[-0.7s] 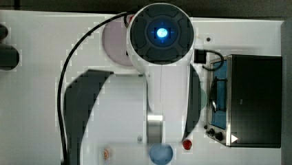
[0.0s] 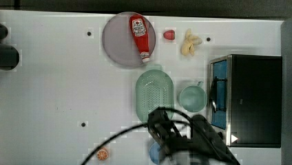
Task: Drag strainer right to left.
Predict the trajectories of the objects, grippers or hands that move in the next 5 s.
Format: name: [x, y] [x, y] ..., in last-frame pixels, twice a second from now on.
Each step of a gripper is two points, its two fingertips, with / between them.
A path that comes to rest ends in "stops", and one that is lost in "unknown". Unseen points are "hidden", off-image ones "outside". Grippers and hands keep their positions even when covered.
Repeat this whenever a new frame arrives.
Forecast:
green oval strainer: [155, 98] [155, 98] [155, 98] [155, 98] [151, 98] [145, 99] [133, 98] [118, 99] [108, 98] [100, 96] [88, 96]
gripper: [183, 144]/[161, 115] [165, 118]/[153, 97] [156, 114]/[152, 94] [151, 111]/[149, 93] [144, 109]/[143, 90] [129, 111]/[127, 92] [117, 107]/[116, 89] [106, 107]/[106, 89] [98, 110]/[97, 92] [87, 105]/[88, 87] [73, 103]/[73, 85]

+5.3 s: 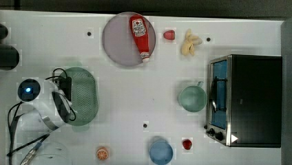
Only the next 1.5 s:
green oval strainer: [79, 97] [65, 100] [61, 101] [73, 101]
gripper: [64, 106]/[65, 88] [54, 108]/[55, 90] [62, 113]/[62, 95] [76, 98]/[72, 75]

